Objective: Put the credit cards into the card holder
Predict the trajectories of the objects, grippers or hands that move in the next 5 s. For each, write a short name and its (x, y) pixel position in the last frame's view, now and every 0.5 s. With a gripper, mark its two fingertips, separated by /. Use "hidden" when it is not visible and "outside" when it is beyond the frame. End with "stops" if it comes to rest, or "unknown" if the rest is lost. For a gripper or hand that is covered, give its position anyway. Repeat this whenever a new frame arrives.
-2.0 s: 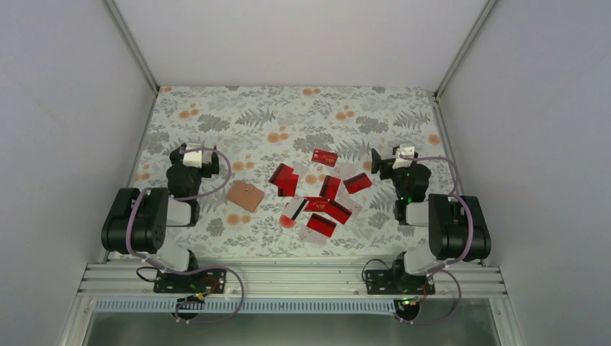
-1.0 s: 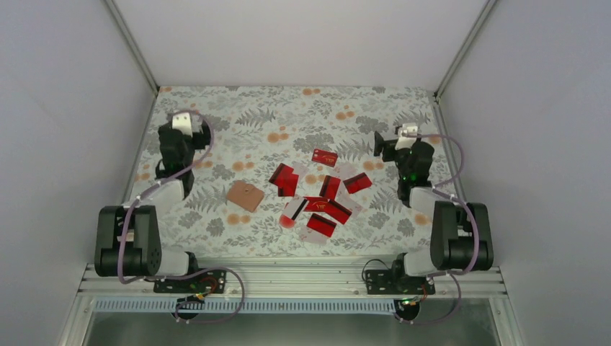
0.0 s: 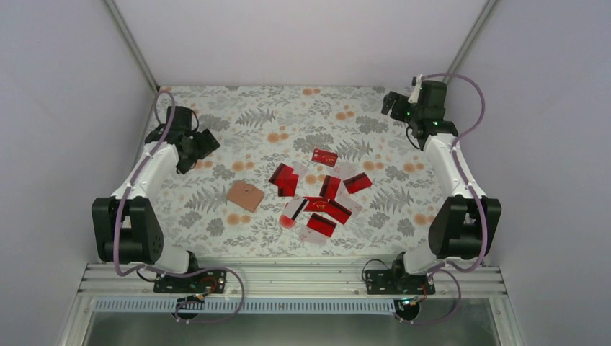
tan leather card holder: (245, 196) (245, 196) (245, 196) (245, 196) (245, 196) (249, 194) (250, 194) (249, 195) (252, 193) (254, 177) (262, 157)
robot's left gripper: (191, 163)/(215, 145) (212, 186)/(232, 165) (222, 190)/(241, 169) (223, 202)/(243, 182) (226, 202)/(245, 181) (231, 197)/(249, 179) (230, 191)/(253, 174) (232, 196)/(256, 183) (235, 194)/(255, 183) (242, 170)/(262, 159) (247, 154)/(267, 148)
robot's right gripper: (385, 98)/(412, 106) (354, 114)/(382, 118) (338, 131)/(367, 132) (335, 137)/(364, 137) (333, 139)/(361, 139) (329, 140)/(357, 138) (308, 156)/(334, 148) (306, 161)/(332, 152) (296, 168)/(320, 157) (280, 181)/(296, 171) (281, 185)/(295, 170)

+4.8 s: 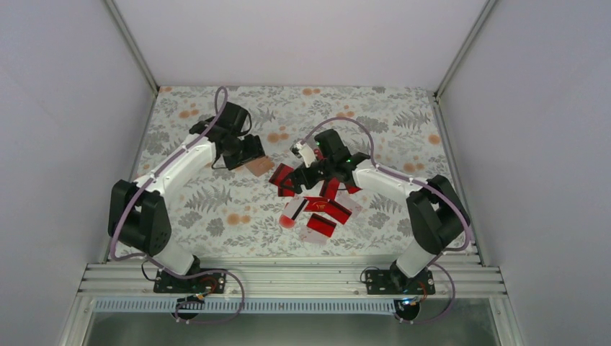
tan leather card holder: (256, 162) (274, 144) (285, 147) (285, 146) (286, 135) (289, 108) (288, 93) (284, 91) (285, 88) stops
robot's left gripper: (244, 162)/(264, 153) (256, 140)/(275, 137) (267, 138)/(283, 139) (269, 137)/(285, 138) (252, 118)/(275, 124) (252, 106)/(266, 121) (264, 95)/(267, 104) (269, 94)/(269, 99) (271, 93)/(270, 94) (273, 80)/(273, 81) (272, 87)/(273, 88)
robot's right gripper: (280, 185)/(294, 173) (285, 179)/(298, 158) (287, 161)/(296, 147) (285, 153)/(286, 151) (285, 147)/(286, 145) (294, 112)/(295, 111) (286, 111)/(286, 109) (282, 111)/(281, 109) (282, 109)/(280, 107) (279, 116)/(279, 102) (291, 97)/(311, 85)

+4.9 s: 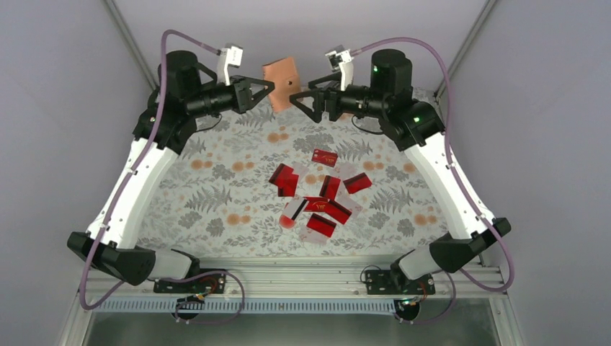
tan leather card holder: (283, 83) (284, 89) (287, 94) (287, 96) (285, 97) (286, 98) (289, 99) (282, 120) (269, 162) (264, 185) (260, 196)
robot's left gripper: (272, 85)/(273, 86) (276, 91)/(278, 91) (280, 95)/(281, 95) (280, 96)/(281, 96) (281, 97)/(282, 97) (283, 98)/(284, 98) (283, 98)/(284, 99) (279, 109)/(280, 109) (260, 164)/(261, 164) (258, 184)/(259, 183) (255, 194)/(258, 192)
robot's right gripper: (290, 99)/(309, 85) (287, 98)/(303, 94) (289, 94)/(302, 91) (290, 95)/(299, 93) (293, 95)/(297, 95) (299, 100)/(300, 100) (311, 100)/(312, 99) (332, 110)/(345, 110) (315, 134)/(328, 132) (309, 141)/(321, 141) (308, 148)/(319, 147)

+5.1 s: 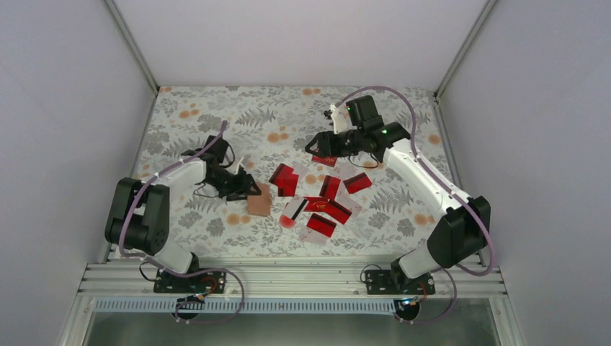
robot's left gripper: (249, 197)/(260, 193) (232, 186)/(245, 185) (243, 204)/(249, 203) (244, 207)/(249, 205) (244, 207)/(249, 205) (240, 199)/(245, 198) (240, 203)/(244, 202) (243, 203)/(247, 203) (244, 203)/(247, 203) (240, 198)/(248, 197) (224, 189)/(234, 188)
robot's right gripper: (306, 149)/(318, 149) (285, 162)/(295, 161) (246, 185)/(254, 183) (254, 196)/(261, 195) (262, 203)/(271, 201) (264, 204)/(273, 203) (264, 203)/(272, 203) (262, 201)/(271, 201) (258, 201)/(265, 202) (249, 197)/(255, 197) (242, 193)/(247, 193)

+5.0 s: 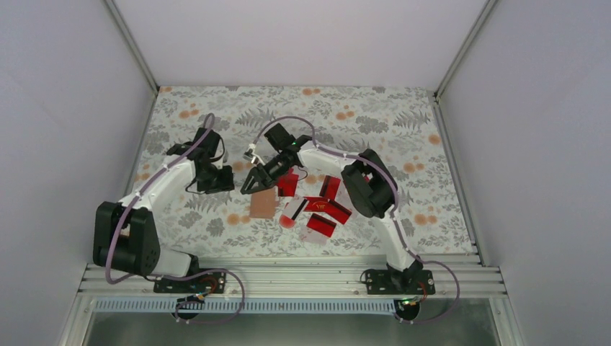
robot's left gripper: (223, 189)/(233, 188) (226, 199)/(236, 197) (237, 200)/(244, 199) (239, 203)/(245, 202) (241, 202)/(247, 202) (244, 202)/(250, 201) (253, 198)/(258, 196) (251, 198)/(256, 196) (236, 191)/(245, 187) (231, 174)/(239, 172) (241, 189)/(248, 186)
robot's right gripper: (242, 193)/(247, 193) (263, 199)/(274, 198) (267, 192)/(280, 193) (264, 192)/(277, 193) (261, 192)/(271, 194) (258, 193)/(266, 195) (253, 194)/(259, 195) stops

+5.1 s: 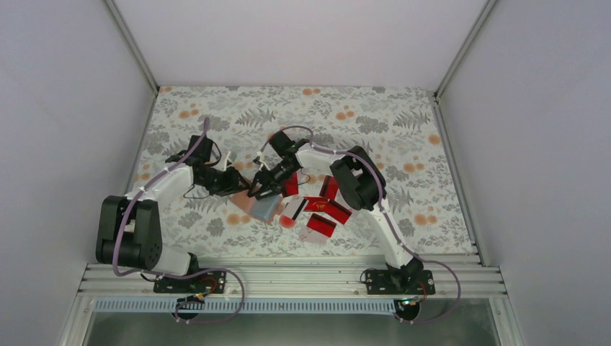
robot's right gripper: (250, 196)/(258, 198) (253, 195)/(262, 196) (260, 195)/(271, 196) (262, 198)/(273, 200) (264, 198)/(276, 199) (265, 199)/(276, 200) (255, 189)/(265, 190) (248, 186)/(257, 188) (246, 186)/(256, 188) (248, 187)/(258, 189) (257, 183)/(270, 182)

